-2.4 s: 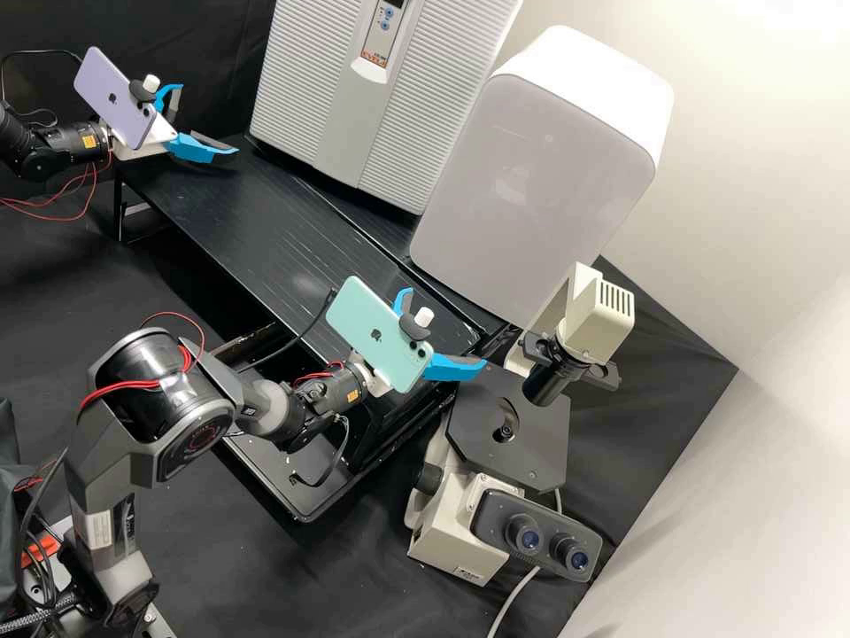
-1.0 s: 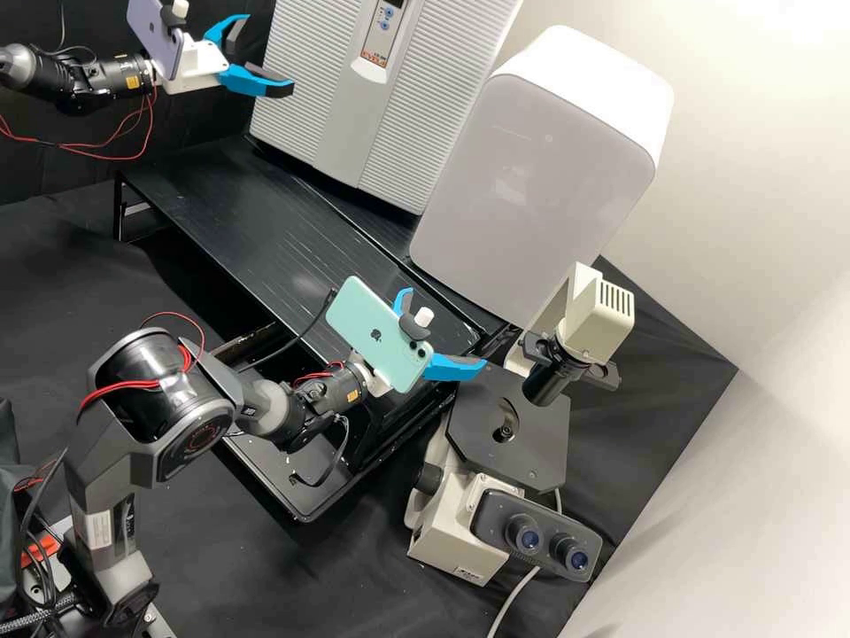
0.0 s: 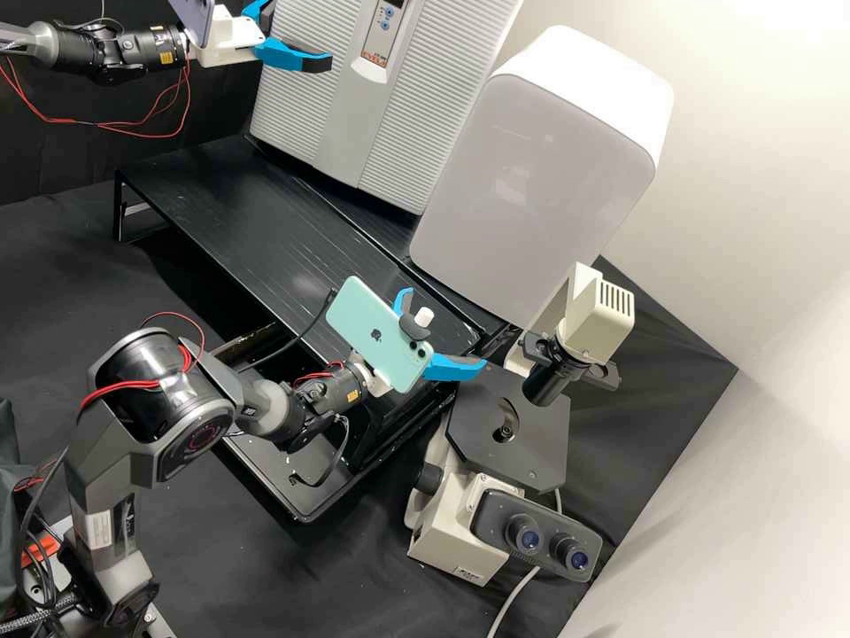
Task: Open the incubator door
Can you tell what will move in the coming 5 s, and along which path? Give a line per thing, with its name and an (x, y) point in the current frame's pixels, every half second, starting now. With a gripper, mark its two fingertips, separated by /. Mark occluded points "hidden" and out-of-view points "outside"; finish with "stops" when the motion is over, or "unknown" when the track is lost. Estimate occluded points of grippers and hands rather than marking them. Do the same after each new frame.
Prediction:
left gripper: (332, 61)/(284, 0) (333, 60)/(285, 0) (333, 58)/(285, 0) (333, 54)/(284, 0) (334, 54)/(284, 0) (334, 53)/(284, 0) (334, 52)/(284, 0) (333, 52)/(284, 0) (331, 47)/(284, 0) (328, 39)/(285, 0) (321, 34)/(284, 0)

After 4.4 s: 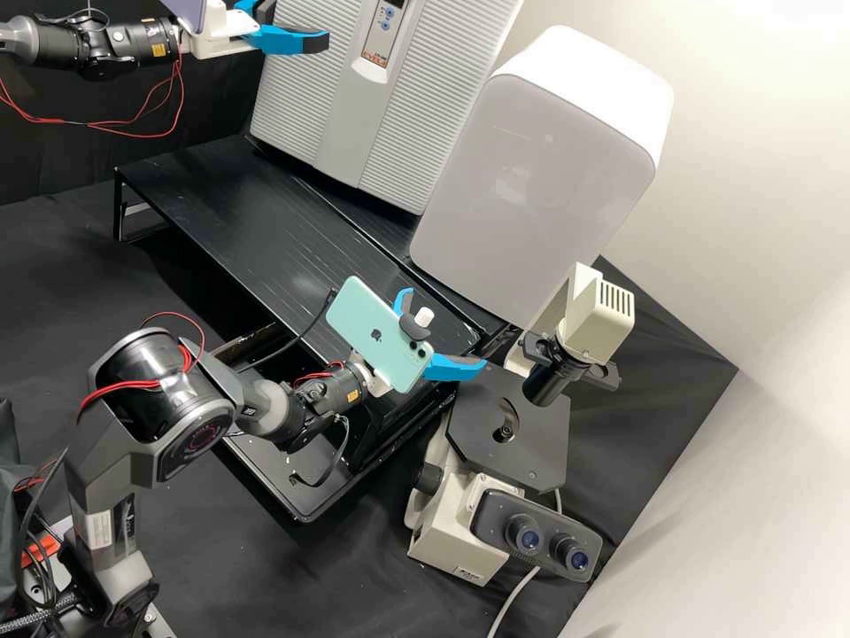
white ribbed incubator door: (376, 80) (376, 80) (376, 80) (375, 81) (373, 85) (372, 89) (372, 94) stops
left gripper: (329, 40)/(286, 0) (323, 35)/(284, 0) (315, 29)/(282, 0) (309, 28)/(279, 0) (298, 35)/(272, 7) (290, 44)/(268, 17) (284, 59)/(266, 33) (281, 73)/(266, 47) (275, 82)/(266, 57) (248, 116)/(248, 108) (220, 115)/(222, 107)

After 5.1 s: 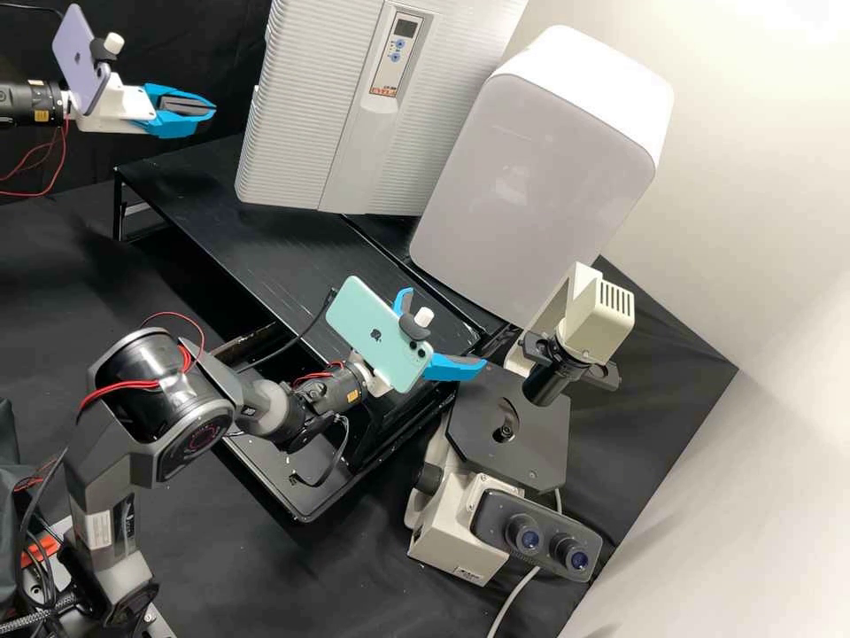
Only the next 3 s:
white ribbed incubator door: (373, 98) (373, 98) (373, 98) (378, 105) (390, 117) (404, 131) (409, 132)
left gripper: (214, 114)/(216, 106) (210, 96)/(211, 89) (250, 114)/(251, 106) (269, 134)/(270, 124) (299, 156)/(300, 147) (329, 173)/(330, 165) (327, 162)/(328, 154)

